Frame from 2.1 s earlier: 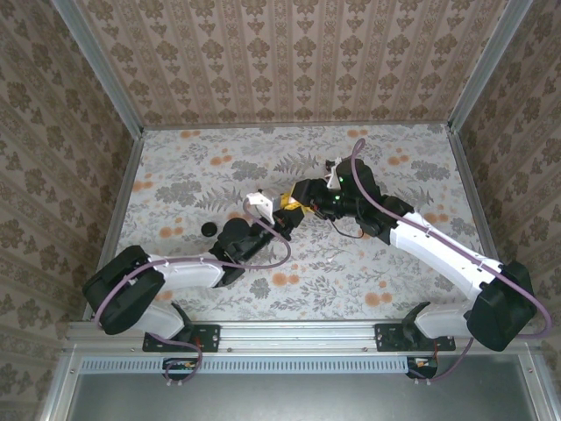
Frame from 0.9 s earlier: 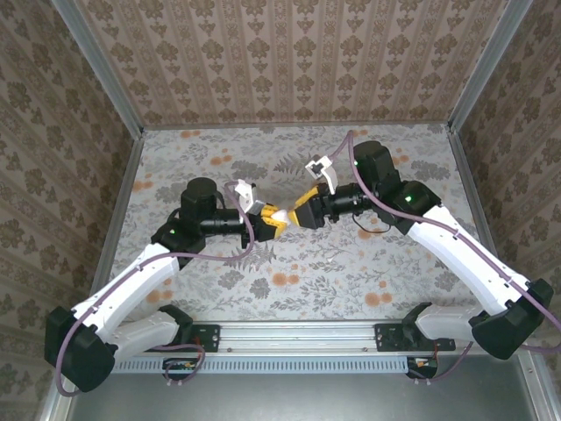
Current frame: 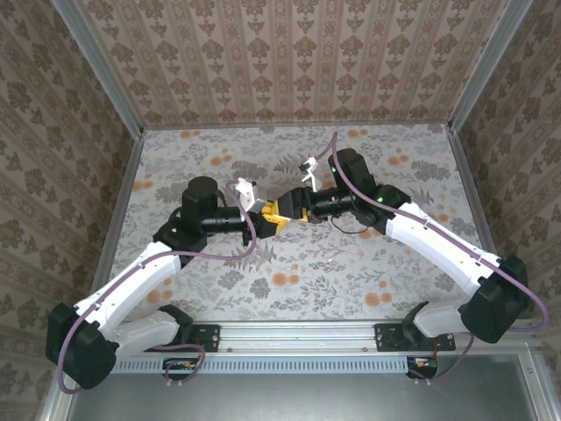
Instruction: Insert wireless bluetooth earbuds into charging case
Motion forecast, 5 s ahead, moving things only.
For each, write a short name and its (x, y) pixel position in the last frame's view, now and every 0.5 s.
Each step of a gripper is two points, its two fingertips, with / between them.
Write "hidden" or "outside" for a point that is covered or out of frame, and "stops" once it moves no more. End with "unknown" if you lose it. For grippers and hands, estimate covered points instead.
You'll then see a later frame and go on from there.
white charging case: (280, 215) (283, 216) (283, 256) (282, 296) (282, 312) (282, 304) (282, 291) (282, 277) stops
robot's left gripper: (286, 214)/(287, 220) (283, 202)/(289, 217) (274, 190)/(283, 204) (268, 197)/(279, 204) (243, 216)/(257, 218) (228, 224)/(243, 224) (227, 228)/(242, 227) (233, 226)/(248, 228) (224, 232)/(239, 233) (212, 234)/(227, 232) (212, 238)/(227, 236)
robot's right gripper: (272, 207)/(283, 209) (272, 205)/(278, 210) (286, 187)/(290, 193) (302, 191)/(310, 196) (287, 279)/(301, 269) (281, 325)/(292, 303) (282, 299)/(290, 285) (292, 269)/(302, 259) (275, 269)/(295, 261) (270, 272)/(295, 267) (271, 274)/(291, 269)

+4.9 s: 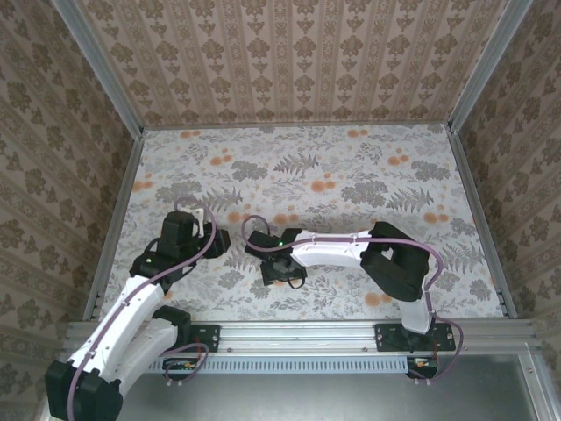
white charging case: (280, 277) hidden hidden hidden hidden (292, 201) (297, 210) (298, 213) (299, 210) (299, 207) (300, 203)
robot's left gripper: (211, 238)/(226, 235) (217, 235)/(232, 234) (252, 217)/(266, 227) (284, 205)/(297, 217) (291, 198)/(298, 205) (296, 200)/(299, 204) (298, 209)/(301, 213) (298, 210)/(301, 215) (299, 206)/(302, 210) (297, 200)/(308, 213) (276, 191)/(291, 204)
robot's right gripper: (270, 274)/(291, 270) (278, 269)/(290, 267) (284, 204)/(295, 207) (284, 196)/(294, 201) (284, 194)/(293, 200) (292, 188)/(305, 198) (291, 190)/(305, 203) (291, 195)/(305, 210) (290, 194)/(296, 202) (291, 189)/(297, 196) (296, 184)/(299, 188)

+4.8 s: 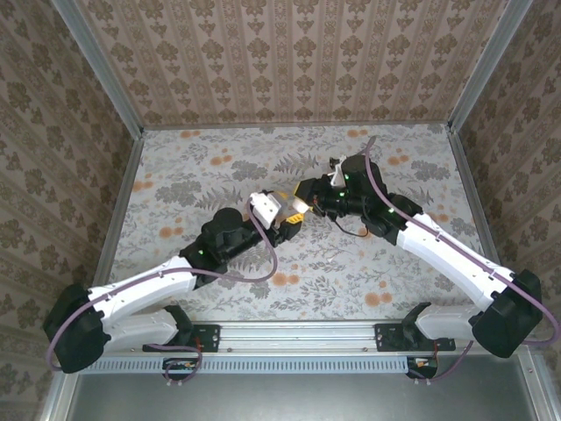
white charging case: (300, 205) (300, 200) (300, 194) (300, 191) (296, 189) (287, 190) (283, 190) (282, 189) (281, 193) (283, 201) (284, 203)
robot's left gripper: (287, 196)/(303, 212) (265, 188)/(275, 196) (293, 191)/(295, 194) (303, 191)/(303, 193) (298, 189)/(298, 190) (285, 193)/(285, 195) (283, 192)/(284, 194) (283, 192)/(284, 194) (282, 191)/(283, 195) (271, 194)/(272, 203) (282, 199)/(281, 207)
robot's right gripper: (294, 188)/(297, 191) (297, 184)/(300, 186) (289, 177)/(291, 178) (288, 175)/(290, 175) (286, 174)/(293, 175) (285, 175)/(289, 175) (281, 178)/(284, 177) (279, 182)/(282, 180) (278, 184)/(280, 182) (279, 197)/(281, 193) (283, 197)/(285, 194)

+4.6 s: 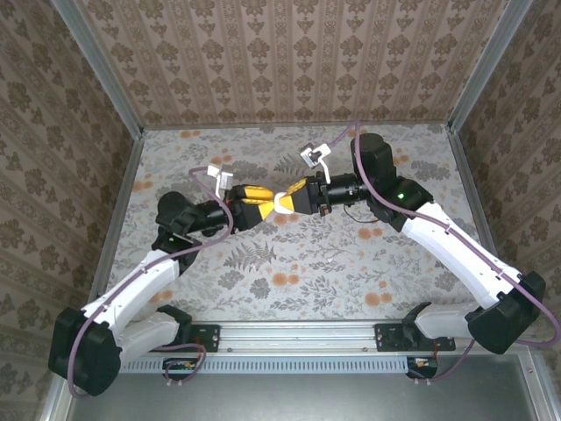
white charging case: (283, 203) (284, 203) (284, 203) (285, 203) (284, 204) (283, 204) (285, 207) (277, 210) (251, 214) (222, 221) (210, 226)
robot's left gripper: (273, 195)/(273, 204) (284, 199)/(283, 208) (286, 203)/(285, 215) (291, 204)/(290, 213) (291, 208)/(291, 210) (288, 209)/(288, 212) (288, 216)/(288, 219) (278, 213)/(280, 216) (260, 216)/(262, 219) (217, 226)/(221, 228) (210, 231)/(214, 233)
robot's right gripper: (279, 197)/(281, 194) (284, 197)/(285, 194) (283, 201)/(284, 197) (282, 200)/(283, 196) (280, 198)/(283, 192) (280, 196)/(285, 189) (284, 186)/(290, 181) (283, 183)/(291, 178) (285, 182)/(295, 180) (258, 231)/(268, 228) (244, 256)/(252, 253)

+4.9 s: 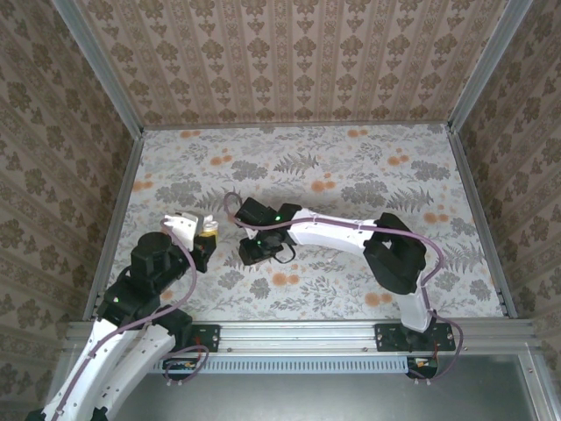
white charging case: (209, 225) (212, 227) (214, 229) (216, 231) (223, 231) (229, 232) (231, 232) (233, 233) (235, 234) (241, 233) (250, 228)
white earbud: (252, 268) hidden hidden hidden hidden (280, 252) (278, 253) (277, 254) (277, 254) hidden hidden
robot's left gripper: (210, 231)/(214, 232) (209, 233)/(213, 234) (212, 235)/(216, 237) (218, 236)/(222, 237) (229, 237)/(232, 239) (230, 237)/(233, 239) (232, 238)/(236, 239) (234, 239)/(237, 241) (236, 239)/(238, 241) (243, 242)/(245, 244) (252, 233)/(254, 236)
robot's right gripper: (244, 255)/(252, 252) (244, 261)/(253, 257) (248, 262)/(254, 259) (258, 258)/(260, 257) (274, 246)/(277, 246) (284, 242)/(292, 241) (284, 244)/(293, 243) (278, 248)/(288, 247) (280, 246)/(285, 246) (284, 235)/(286, 235) (287, 204)/(288, 204)

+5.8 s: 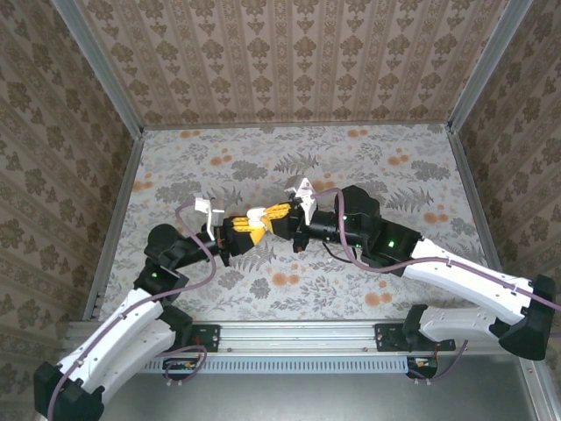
white charging case: (257, 218) (259, 219) (260, 220) (260, 220) (262, 221) (263, 221) (264, 222) (264, 222) (265, 223) (266, 225) (267, 227)
white earbud: (263, 219) (263, 216) (264, 218) (264, 222) (265, 224) (265, 224) (266, 224) (266, 224) (267, 224) (269, 227) (270, 229)
robot's left gripper: (262, 224)/(263, 227) (264, 225)/(265, 228) (265, 226)/(265, 229) (265, 226)/(266, 229) (266, 227)/(267, 230) (266, 226)/(267, 229) (266, 226)/(267, 229) (268, 229)/(269, 232) (268, 230)/(269, 233) (269, 231)/(270, 234) (270, 233)/(272, 237)
robot's right gripper: (264, 212)/(264, 211) (264, 206)/(264, 206) (265, 208)/(265, 208) (266, 214)/(267, 214) (266, 219)/(269, 214) (273, 216)/(282, 204) (276, 209)/(284, 201) (266, 218)/(276, 209) (268, 219)/(279, 211) (271, 216)/(274, 214) (278, 219)/(286, 214)

